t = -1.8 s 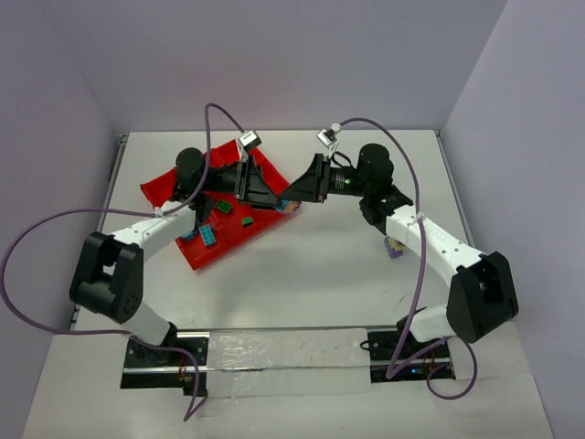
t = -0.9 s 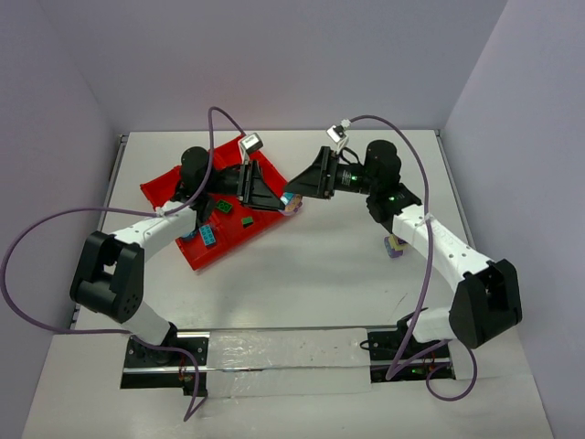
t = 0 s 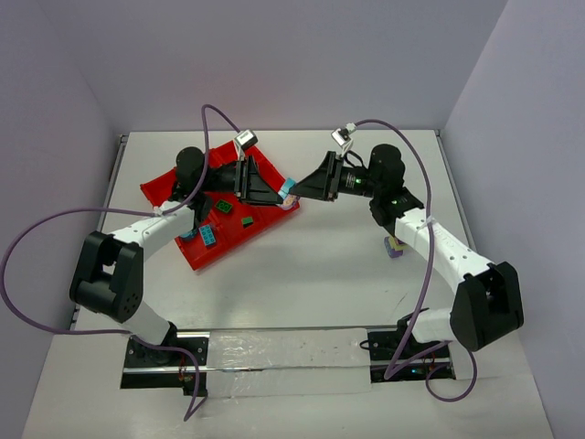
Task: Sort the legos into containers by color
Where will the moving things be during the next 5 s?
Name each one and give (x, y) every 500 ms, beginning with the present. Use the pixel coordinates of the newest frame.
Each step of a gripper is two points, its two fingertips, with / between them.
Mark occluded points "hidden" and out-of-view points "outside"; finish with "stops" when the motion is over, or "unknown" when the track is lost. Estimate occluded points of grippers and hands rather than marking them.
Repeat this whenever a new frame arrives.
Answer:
small teal brick: (283, 192) (278, 198) (250, 184) (207, 209) (192, 239) (189, 247) stops
small teal brick: (289, 185) (292, 192) (300, 197) (310, 196) (311, 197) (309, 199) (304, 203) (298, 207) (295, 210) (285, 206) (245, 199)
purple brick with orange pattern: (290, 201) (293, 209) (302, 210) (310, 210) (311, 211) (310, 213) (305, 218) (299, 224) (296, 228) (298, 229) (305, 228)
robot's left gripper: (284, 202)/(283, 200) (279, 202)/(278, 199) (252, 181)/(254, 178) (200, 218)/(205, 210) (190, 233)/(204, 215) (235, 198)/(256, 189) (272, 194)/(284, 189) (289, 208)/(291, 207) (294, 215)/(294, 215) (288, 211)/(288, 211) (241, 197)/(245, 194)
robot's right gripper: (290, 190)/(292, 191) (294, 196)/(296, 198) (303, 200)/(308, 202) (312, 200)/(319, 202) (312, 200)/(319, 202) (310, 203)/(316, 204) (305, 207)/(310, 207) (299, 214)/(302, 213) (293, 217)/(296, 215) (296, 218)/(299, 216) (304, 217)/(310, 216)

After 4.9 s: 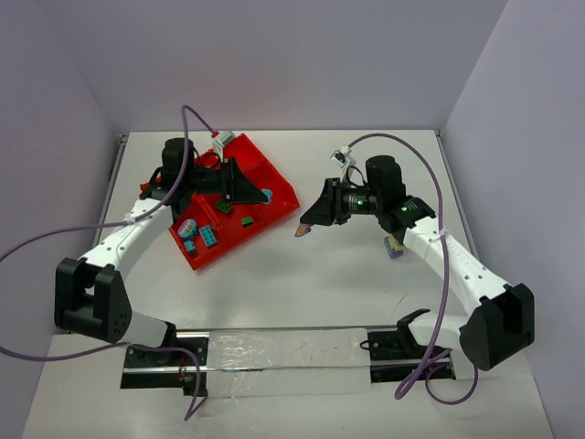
small teal brick: (266, 196) (218, 214) (203, 238) (197, 251) stops
purple brick with orange pattern: (303, 229) (306, 224) (307, 219) (311, 212) (310, 210) (298, 208) (290, 203) (279, 201) (276, 201) (267, 185) (246, 155)
robot's left gripper: (265, 199)/(267, 197) (205, 215)/(212, 210) (192, 231)/(208, 220) (194, 211)/(217, 196) (229, 180)/(252, 169) (269, 199)/(277, 194) (272, 203)/(275, 201) (278, 206)/(280, 204) (279, 209)/(279, 209) (270, 204)/(272, 202) (245, 153)/(252, 148)
robot's right gripper: (301, 218)/(307, 217) (305, 214)/(312, 213) (306, 207)/(314, 208) (309, 203)/(317, 203) (313, 202)/(322, 203) (297, 197)/(304, 198) (289, 192)/(294, 193) (274, 191)/(279, 192) (271, 192)/(276, 193) (295, 170)/(315, 177) (342, 170)/(367, 183)

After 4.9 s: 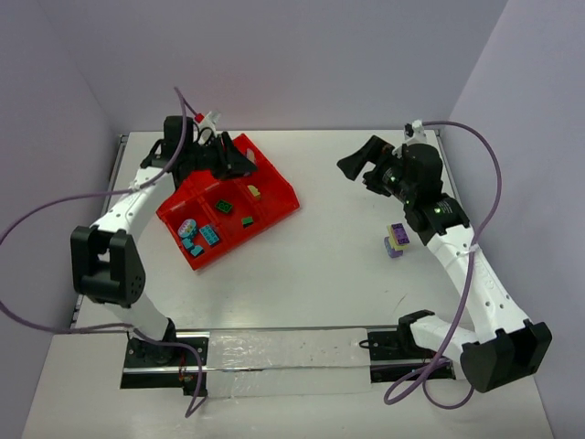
purple brick with orange pattern: (250, 159) (238, 148) (239, 160) (239, 166) (239, 166) (239, 166) (239, 166) hidden hidden hidden hidden
curved purple brick: (399, 234) (399, 234) (399, 234) (399, 234) (399, 234) (399, 234) hidden hidden hidden (327, 222) (328, 221)
small lime brick: (397, 244) (397, 244) (397, 244) (397, 244) (397, 244) (396, 244) (392, 244) (377, 239) (341, 229) (329, 234) (326, 235)
small lime brick: (393, 231) (393, 231) (393, 231) (393, 231) (393, 231) hidden hidden hidden (340, 214) hidden hidden
purple oval piece with lime brick: (394, 247) (394, 247) (394, 247) (394, 247) (394, 247) (393, 247) (390, 246) (374, 242) (337, 230) (328, 235) (326, 236)
robot's left gripper: (252, 172)/(257, 168) (237, 150)/(244, 145) (230, 159)/(249, 149) (241, 152)/(264, 144) (246, 158)/(271, 153) (246, 161)/(272, 156) (246, 164)/(272, 158) (246, 167)/(272, 162) (245, 166)/(271, 161) (244, 166)/(270, 161) (239, 171)/(267, 164)
robot's right gripper: (339, 162)/(363, 174) (349, 178)/(375, 191) (357, 183)/(384, 196) (371, 194)/(402, 206) (378, 218)/(409, 227) (385, 233)/(415, 244) (388, 234)/(404, 239) (387, 233)/(398, 237) (342, 219)/(353, 221) (325, 225)/(336, 225) (315, 211)/(343, 214)

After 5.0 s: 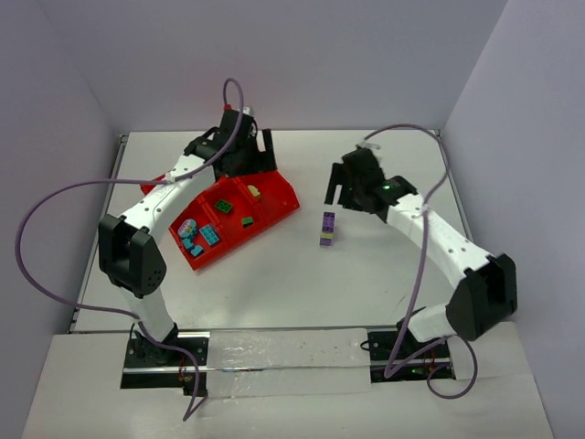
curved purple brick: (328, 220) (328, 220) (326, 222) hidden (303, 199) (299, 187) (299, 178) (299, 170) (300, 171) (298, 172) (284, 165)
small lime brick: (326, 235) (326, 235) (324, 234) (317, 227) (306, 213) (301, 198) (304, 189) (306, 180) (306, 182) (304, 184) (307, 188)
small lime brick: hidden hidden hidden hidden (314, 200) (310, 185) (312, 174) (314, 163) (315, 165) (315, 166) (317, 171)
purple oval piece with lime brick: (326, 236) (326, 236) (324, 237) (320, 231) (314, 218) (313, 202) (318, 194) (323, 185) (325, 187) (325, 189) (327, 194)
robot's left gripper: (247, 172)/(276, 168) (306, 213)/(335, 220) (310, 222)/(333, 227) (319, 224)/(329, 226) (306, 214)/(315, 216) (295, 175)/(299, 173) (299, 173)/(300, 171) (299, 172)/(300, 170) (301, 174)/(302, 172) (298, 174)/(299, 172) (288, 173)/(289, 171)
robot's right gripper: (330, 198)/(358, 204) (388, 199)/(415, 213) (386, 200)/(412, 214) (384, 200)/(411, 214) (367, 197)/(392, 208) (336, 188)/(353, 192) (325, 183)/(336, 185) (310, 182)/(316, 184) (307, 178)/(310, 180) (306, 179)/(308, 180) (308, 184)/(310, 185)

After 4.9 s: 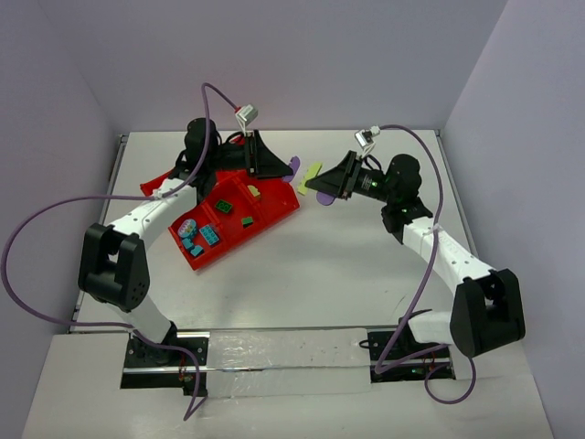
curved purple brick: (291, 169) (257, 150) (240, 153) (242, 161) hidden hidden hidden hidden hidden hidden hidden
small lime brick: (304, 187) (318, 196) (326, 202) (328, 203) (333, 202) (341, 202) (349, 204) (335, 211) (327, 218) (322, 227) (326, 224)
small lime brick: (314, 169) (327, 179) (335, 185) (336, 187) (341, 187) (350, 187) (356, 191) (340, 195) (332, 201) (325, 208) (328, 207)
purple oval piece with lime brick: (325, 192) (336, 200) (342, 206) (344, 208) (347, 207) (353, 207) (359, 209) (348, 214) (344, 219) (340, 225) (341, 223)
robot's left gripper: (291, 173)/(292, 170) (253, 154)/(258, 150) (237, 155)/(244, 151) (228, 158)/(247, 148) (248, 152)/(268, 147) (281, 199)/(299, 204) (273, 191)/(293, 196) (289, 202)/(307, 208) (278, 181)/(285, 183) (304, 198)/(306, 200) (311, 202)/(315, 201)
robot's right gripper: (306, 182)/(308, 184) (318, 190)/(324, 192) (326, 197)/(334, 199) (328, 198)/(336, 200) (328, 197)/(337, 199) (335, 193)/(344, 197) (350, 198)/(360, 203) (335, 205)/(344, 209) (324, 214)/(332, 213) (319, 223)/(325, 220) (322, 217)/(331, 216)

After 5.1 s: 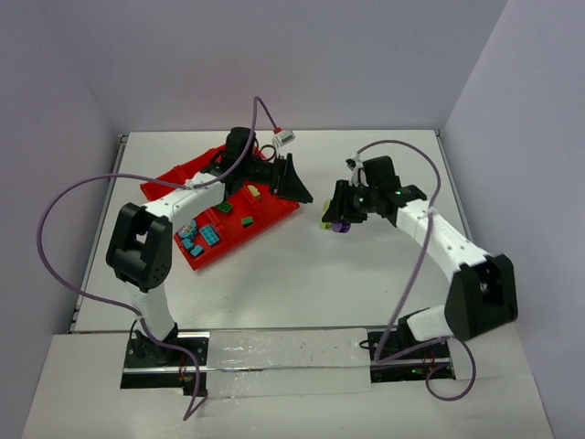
small lime brick: (326, 223) (292, 244) (268, 250) (256, 251) (256, 251) (255, 251) (282, 194) (270, 184) (264, 197) stops
small lime brick: (329, 207) (346, 204) (350, 203) (350, 203) (350, 203) (350, 203) (350, 203) (350, 203) (350, 203) (348, 204) (321, 202)
purple oval piece with lime brick: (341, 222) (353, 254) (363, 267) (368, 271) stops
robot's left gripper: (307, 200)/(312, 199) (295, 193)/(305, 192) (294, 194)/(304, 193) (261, 218)/(285, 219) (243, 245)/(268, 248) (248, 250)/(263, 251) (278, 201)/(287, 201) (266, 182)/(275, 181) (255, 179)/(280, 177) (245, 155)/(272, 151) (232, 161)/(260, 158)
robot's right gripper: (324, 219)/(333, 220) (323, 227)/(348, 233) (333, 220)/(359, 227) (340, 217)/(367, 224) (341, 218)/(368, 225) (342, 218)/(369, 225) (347, 214)/(375, 221) (348, 210)/(376, 218) (342, 194)/(366, 201) (343, 197)/(354, 200) (332, 190)/(342, 192)

